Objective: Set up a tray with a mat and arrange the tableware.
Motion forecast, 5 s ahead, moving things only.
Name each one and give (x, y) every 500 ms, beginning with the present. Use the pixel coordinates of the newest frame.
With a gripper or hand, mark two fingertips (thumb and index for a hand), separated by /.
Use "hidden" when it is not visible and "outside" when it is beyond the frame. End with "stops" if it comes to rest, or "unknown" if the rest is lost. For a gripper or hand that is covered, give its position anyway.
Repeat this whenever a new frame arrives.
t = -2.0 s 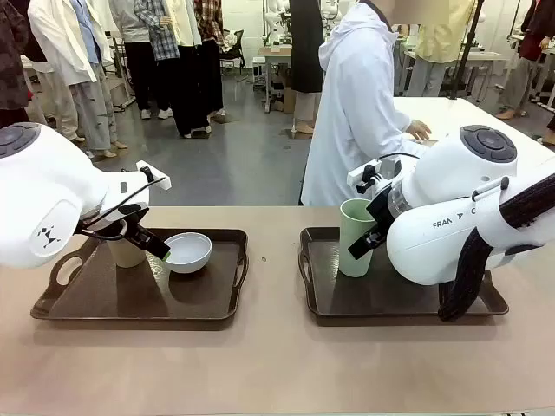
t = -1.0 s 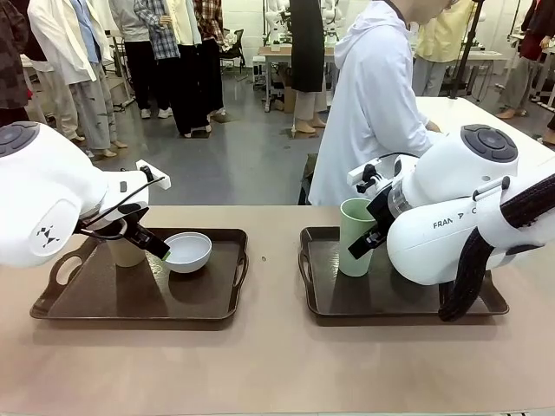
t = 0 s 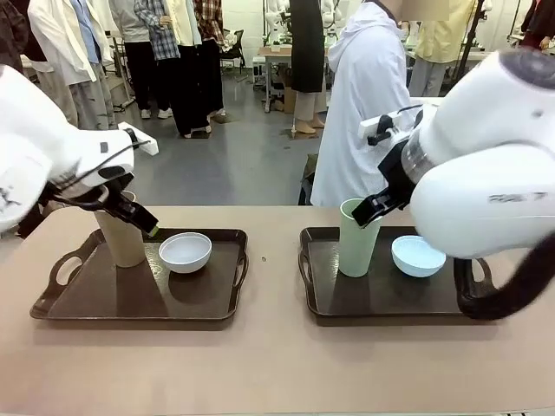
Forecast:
beige cloth mat: hidden (421, 118) (418, 122) (404, 131) (370, 140) (345, 151) (351, 168) (364, 183) (366, 181) (365, 180) (353, 178)
hand on the left: outside (435, 122)/(442, 130) (422, 125)/(429, 133) (395, 129)/(397, 137) (355, 135)/(355, 144) (324, 142)/(321, 152) (329, 155)/(325, 165) (339, 167)/(333, 177) (339, 165)/(333, 175) (337, 164)/(330, 174) (325, 163)/(320, 174)
hand on the right: outside (416, 109)/(428, 110) (413, 110)/(425, 113) (401, 116)/(411, 120) (376, 126)/(383, 131) (358, 136)/(365, 141) (368, 152)/(376, 159) (385, 167)/(394, 173) (387, 165)/(396, 172) (387, 163)/(396, 170) (374, 161)/(383, 168)
robot's left gripper: (151, 232)/(120, 213) (129, 246)/(93, 236) (121, 241)/(88, 249) (72, 210)/(55, 239) (34, 202)/(18, 236) stops
robot's right gripper: (396, 207)/(359, 224) (430, 245)/(387, 259) (462, 229)/(425, 222) outside/(539, 195) outside outside stops

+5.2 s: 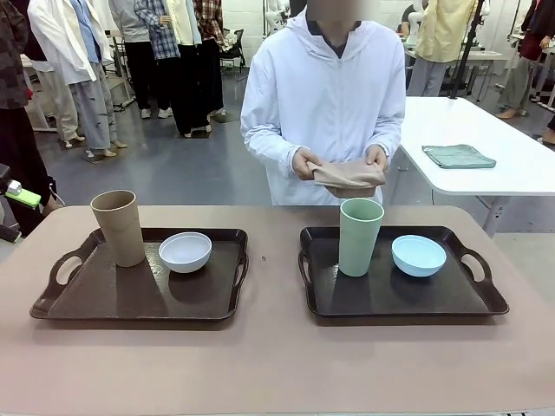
beige cloth mat: (349, 177) (375, 175) (388, 176) (382, 176) (380, 174) (379, 177) (371, 178) (371, 173) (374, 162) (364, 157) (349, 153)
hand on the left: (321, 163)/(316, 173) (344, 159)/(347, 178) (365, 149)/(373, 167) (375, 140)/(384, 151) (377, 140)/(383, 150) (368, 142)/(376, 153) (345, 141)/(356, 152) (321, 137)/(330, 149) (309, 129)/(316, 139) (324, 107)/(331, 113) (351, 85)/(358, 89)
hand on the right: (369, 160)/(378, 167) (383, 148)/(394, 154) (381, 141)/(393, 147) (377, 138)/(388, 144) (383, 137)/(393, 145) (384, 142)/(393, 149) (412, 143)/(421, 150) (437, 135)/(448, 140) (445, 134)/(450, 140) (420, 145)/(420, 153) (389, 126)/(390, 133)
robot's left gripper: (37, 205)/(19, 237) (37, 205)/(19, 237) (37, 205)/(19, 237) (90, 205)/(69, 221) (155, 212)/(142, 199) (228, 225)/(221, 203) (229, 219)/(222, 197) (251, 203)/(244, 177) (320, 198)/(315, 171) (326, 225)/(327, 198) (323, 229)/(323, 205)
robot's right gripper: outside outside outside outside/(545, 255) (535, 262)/(497, 250) (512, 260)/(471, 248) (511, 258)/(471, 245) (505, 254)/(465, 242) (463, 227)/(424, 222) (459, 226)/(421, 223) (458, 230)/(420, 227)

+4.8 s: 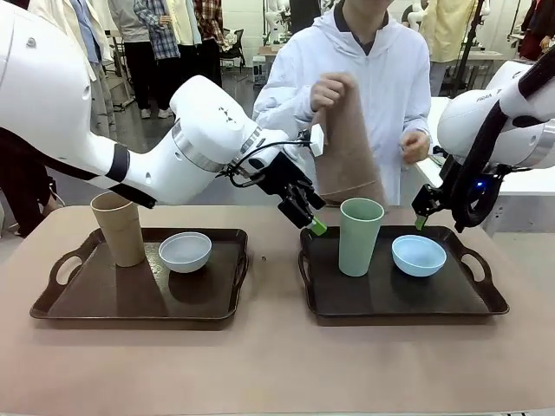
green cup: (359, 237) (359, 237) (359, 237) (359, 237) (359, 237) (361, 238) (367, 243) (371, 243) (373, 241) (373, 240) (369, 219)
light blue bowl: (419, 256) (419, 256) (419, 256) (419, 256) (419, 256) (419, 256) (419, 256) (419, 256) (418, 256) (415, 253) (429, 239)
beige cloth mat: (349, 152) (350, 154) (368, 152) (368, 150) (362, 150) (342, 152) (355, 156) (358, 162) (361, 171) (368, 184) (375, 176)
hand on the left: (345, 81)/(353, 83) (359, 89)/(365, 97) (352, 109)/(355, 114) (348, 95)/(351, 102) (346, 84)/(349, 92) (351, 86)/(353, 91) (358, 97)/(361, 102) (360, 106)/(362, 112) (360, 118)/(360, 126) (341, 122)/(338, 130) (326, 108)/(323, 116)
hand on the right: (401, 143)/(406, 151) (370, 100)/(366, 107) (387, 85)/(382, 92) (398, 100)/(394, 107) (401, 109)/(398, 117) (376, 97)/(371, 106) (364, 103)/(360, 111) (367, 111)/(362, 119) (371, 122)/(367, 131) (404, 126)/(398, 138) (433, 112)/(427, 125)
robot's left gripper: (322, 230)/(322, 206) (324, 230)/(323, 206) (320, 239)/(320, 217) (330, 249)/(329, 226) (337, 254)/(335, 232) (354, 257)/(352, 234) (366, 265)/(365, 240) (375, 260)/(374, 249) (374, 259)/(373, 247) (373, 262)/(371, 241) (371, 255)/(369, 233)
robot's right gripper: (457, 230)/(420, 227) (457, 230)/(420, 227) (460, 248)/(422, 244) (462, 250)/(424, 247) (463, 256)/(425, 253) (463, 259)/(425, 255) (460, 259)/(423, 255) (442, 260)/(426, 258) (433, 255)/(429, 255) (433, 255)/(431, 255) (439, 252)/(438, 252)

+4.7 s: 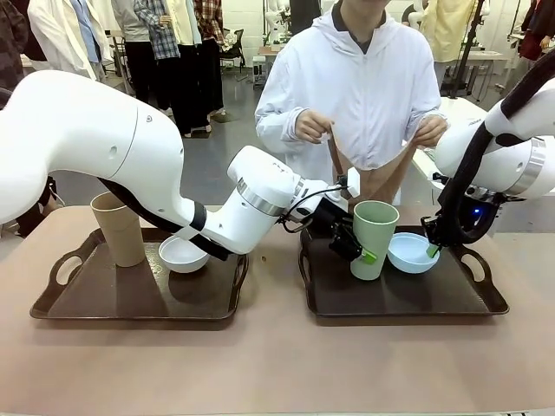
green cup: (373, 239) (366, 206) (360, 172) (355, 152) (355, 154) stops
light blue bowl: (414, 252) (440, 230) (466, 207) (482, 193) (483, 191) (483, 191) (483, 192) stops
beige cloth mat: (371, 189) (378, 167) (384, 145) (387, 148) (383, 190) (391, 223) (402, 269) (405, 292) (401, 284) stops
hand on the left: (331, 123)/(328, 131) (323, 98)/(320, 106) (315, 74)/(312, 82) (309, 86)/(306, 94) (304, 154)/(300, 161) (308, 215)/(309, 225) (322, 252)/(315, 276) (312, 242)/(304, 261) (302, 222)/(296, 229) (309, 201)/(302, 205) (292, 196)/(286, 202)
hand on the right: (420, 127)/(414, 140) (442, 103)/(436, 115) (464, 79)/(458, 90) (477, 87)/(473, 97) (476, 143)/(476, 154) (496, 206)/(489, 219) (506, 250)/(516, 275) (471, 240)/(487, 258) (441, 220)/(450, 225) (427, 200)/(429, 204) (402, 195)/(402, 201)
robot's left gripper: (374, 257)/(373, 245) (368, 235)/(365, 214) (364, 181)/(356, 161) (357, 179)/(349, 159) stops
robot's right gripper: (433, 255)/(431, 255) (454, 239)/(453, 239) (493, 207)/(491, 207) (507, 189)/(505, 189) stops

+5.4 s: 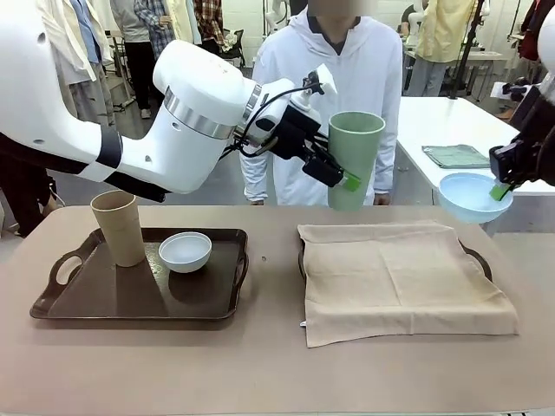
green cup: (354, 160) (352, 194) (352, 204) (351, 215) (352, 221) (355, 225) (357, 235) (359, 242) stops
light blue bowl: (475, 198) (440, 225) (429, 242) (425, 250) (424, 253) (424, 255) (421, 258) (417, 262) stops
teal cloth mat: (459, 156) (459, 156) (459, 156) (459, 156) (459, 156) (459, 156) (459, 156) hidden hidden hidden (446, 144)
hand on the left: (263, 205)/(258, 211) (284, 202)/(277, 209) outside outside outside outside (417, 168)/(417, 175) (438, 149)/(442, 158) outside outside (442, 136)/(445, 143)
hand on the right: (376, 203)/(380, 210) (382, 201)/(385, 206) (381, 202)/(385, 207) (378, 201)/(382, 207) (382, 183)/(387, 188) (393, 155)/(400, 157) (411, 137)/(420, 136) (422, 134)/(433, 132) (434, 138)/(443, 138) (437, 139)/(447, 139) (429, 127)/(440, 126)
robot's left gripper: (356, 187)/(349, 165) (351, 219)/(351, 195) (356, 224)/(354, 203) (352, 238)/(351, 218) (352, 239)/(351, 220) (357, 245)/(356, 225) (359, 258)/(359, 238) (359, 265)/(360, 242) (354, 267)/(357, 243) (328, 265)/(326, 244) (297, 243)/(280, 224)
robot's right gripper: (496, 199)/(494, 199) (462, 226)/(460, 226) (451, 244)/(449, 244) (445, 253)/(444, 253) (445, 253)/(444, 253) (444, 256)/(443, 256) (440, 259)/(439, 259) (443, 260)/(429, 260) (455, 252)/(425, 253) (470, 244)/(443, 245) (483, 224)/(454, 226)

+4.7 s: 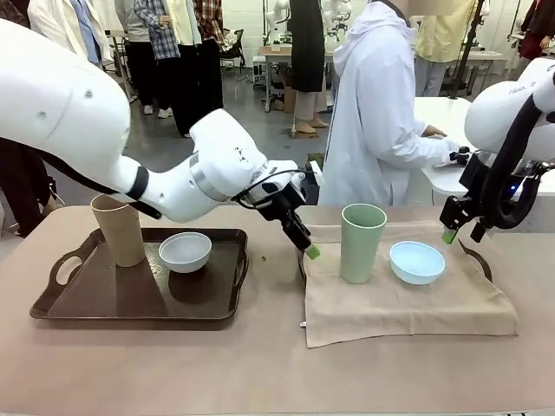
teal cloth mat: (457, 154) (439, 137) (421, 144) (378, 154) (321, 155) (268, 160) (238, 168) (221, 170) (208, 169) (195, 169) (189, 171)
hand on the left: outside (442, 136)/(445, 143) (408, 144)/(412, 155) (356, 149)/(357, 159) (292, 149)/(294, 158) (246, 147)/(249, 158) (227, 138)/(225, 151) (214, 133)/(209, 146) (200, 134)/(196, 146) (187, 135)/(184, 146) (177, 133)/(175, 144)
hand on the right: (434, 136)/(446, 135) (426, 120)/(436, 120) (416, 124)/(427, 124) (384, 131)/(391, 134) (333, 132)/(340, 136) (278, 144)/(279, 149) (238, 152)/(238, 158) (217, 148)/(221, 155) (205, 142)/(208, 151) (193, 137)/(196, 148) (186, 138)/(193, 147)
robot's left gripper: (315, 256)/(307, 238) (282, 234)/(261, 213) (286, 194)/(257, 176) (290, 184)/(259, 168) (290, 186)/(259, 170) (290, 186)/(259, 170) (290, 186)/(259, 170) (291, 182)/(260, 167) (231, 152)/(198, 151) (144, 157)/(119, 172) (89, 160)/(72, 185)
robot's right gripper: (475, 239)/(447, 240) (488, 213)/(459, 216) (505, 199)/(474, 203) (509, 197)/(476, 201) (508, 197)/(476, 201) (508, 197)/(476, 201) (508, 197)/(476, 201) (513, 189)/(481, 192) (527, 205)/(497, 202) (537, 227)/(509, 215) (537, 240)/(514, 220)

